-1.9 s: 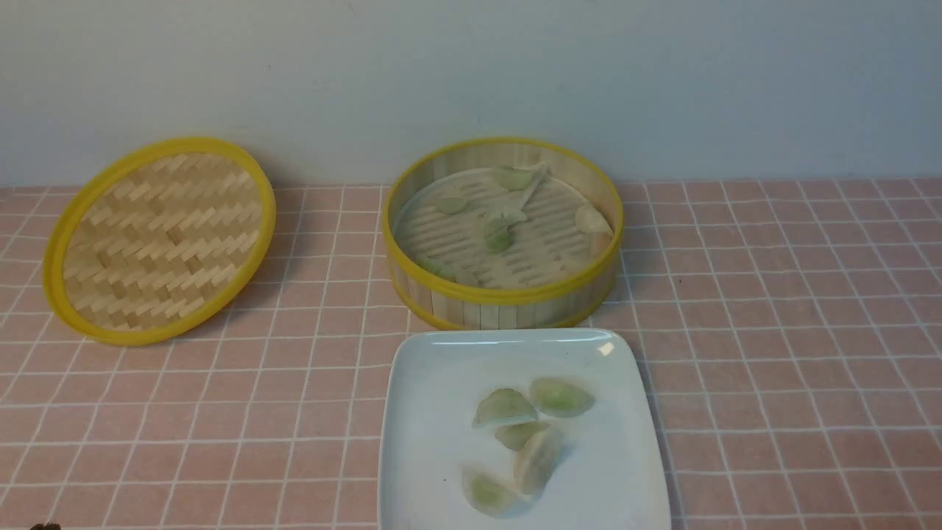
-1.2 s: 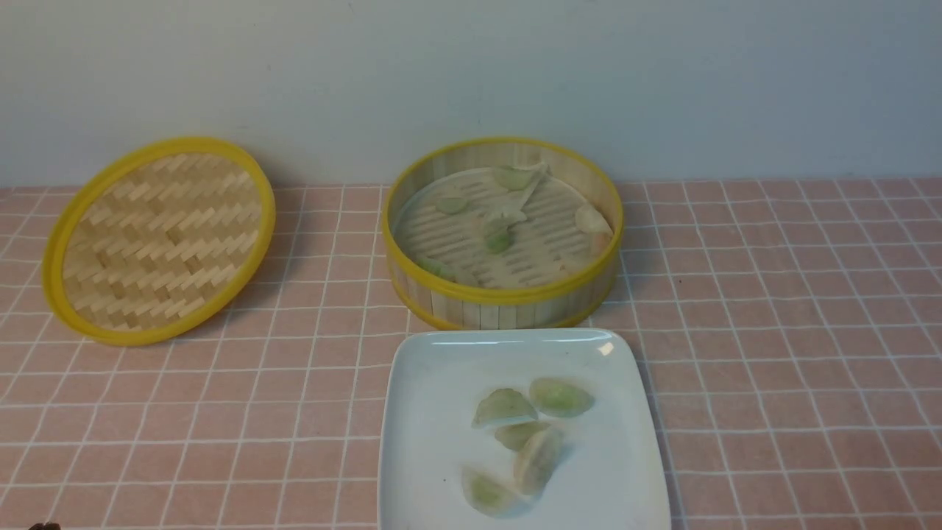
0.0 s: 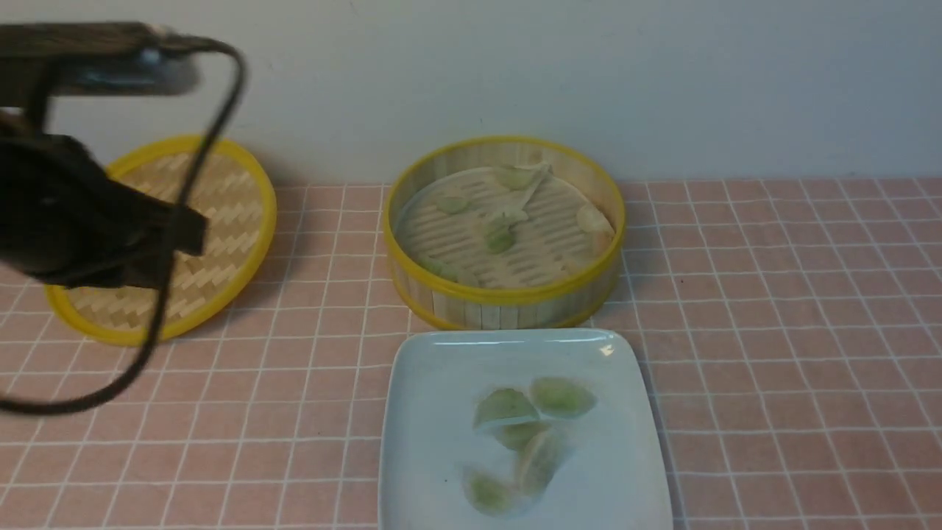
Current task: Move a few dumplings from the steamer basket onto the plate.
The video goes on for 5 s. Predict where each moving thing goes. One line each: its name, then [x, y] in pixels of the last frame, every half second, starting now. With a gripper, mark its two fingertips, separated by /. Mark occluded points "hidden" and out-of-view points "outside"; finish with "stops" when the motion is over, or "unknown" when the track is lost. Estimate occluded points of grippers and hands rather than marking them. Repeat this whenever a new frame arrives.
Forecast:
green dumpling: [437, 272] [437, 272] [439, 271] [438, 267] [434, 262] [431, 252] [431, 222] [430, 192] [429, 207] [427, 404] [435, 444]
robot's left gripper: [160, 269]/[160, 269] [416, 205]/[416, 205] [455, 230]/[464, 233] [427, 250]/[476, 272] [421, 251]/[446, 265] [448, 192]/[448, 192] [426, 225]/[443, 236] [424, 250]/[438, 260] [437, 156]/[452, 161] [440, 425]/[455, 432] [419, 385]/[447, 399]
robot's right gripper: outside outside outside outside outside outside outside [940, 345]/[940, 345] [938, 345]/[938, 345] [937, 328]/[937, 328] [747, 229]/[747, 229]

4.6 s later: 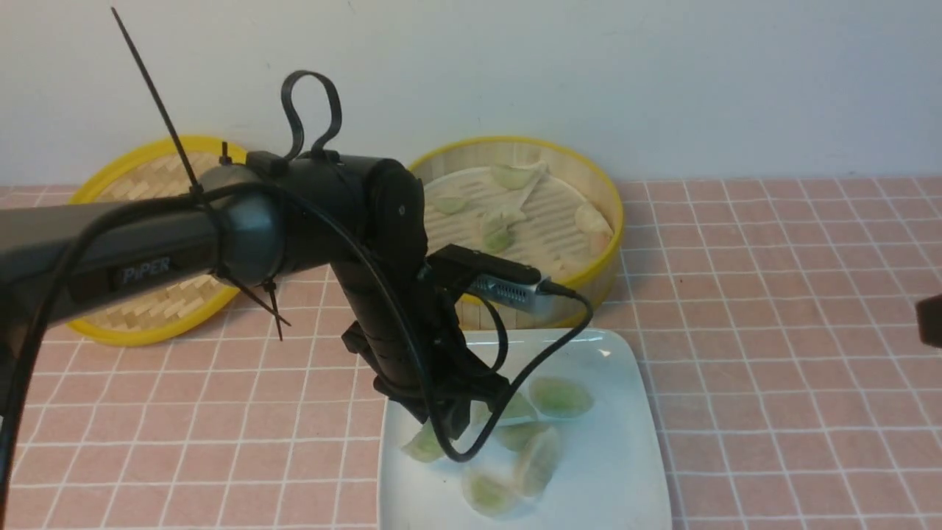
green dumpling: [427, 443] [437, 445] [447, 447] stops
green dumpling: [499, 236] hidden hidden hidden hidden [593, 315] [606, 385] [618, 455] [607, 452] stops
pale white dumpling: [592, 221] [592, 221] [592, 221] [592, 221] [592, 221] [592, 221] [592, 221] [592, 221] [592, 221] [587, 209] [563, 149]
robot's left gripper: [441, 422]/[460, 431] [400, 350]/[408, 354] [193, 352]/[193, 352] [62, 337]/[62, 337] [60, 336]/[60, 336] [68, 340]/[68, 340] [110, 345]/[110, 345] [112, 346]/[112, 346] [120, 351]/[120, 351] stops
robot's right gripper: [932, 324]/[932, 324] [693, 209]/[693, 209] [515, 210]/[535, 202] [481, 250]/[515, 232] [488, 228]/[512, 216] [573, 313]/[605, 303] [580, 430]/[619, 414] [553, 211]/[603, 184] [556, 234]/[596, 205] [572, 226]/[584, 218] [532, 106]/[549, 102]

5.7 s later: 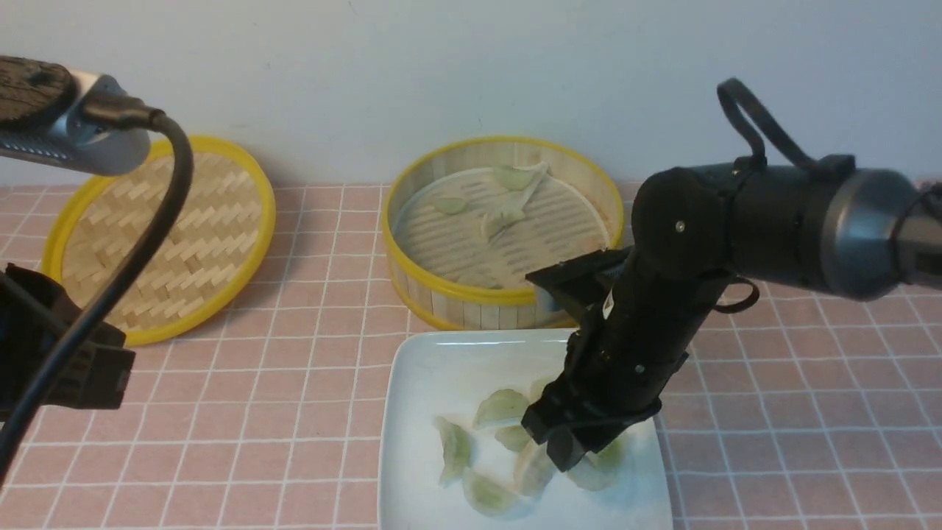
pale white dumpling: [586, 470] [600, 480] stops
robot's left gripper: [103, 350]/[103, 350] [103, 350]/[103, 350] [102, 349]/[102, 349] [135, 277]/[135, 277] [91, 220]/[91, 220] outside outside [52, 516]/[52, 516] outside stops
robot's right gripper: [561, 454]/[586, 441] [547, 233]/[597, 199] [642, 91]/[645, 90] outside outside outside outside outside outside outside outside

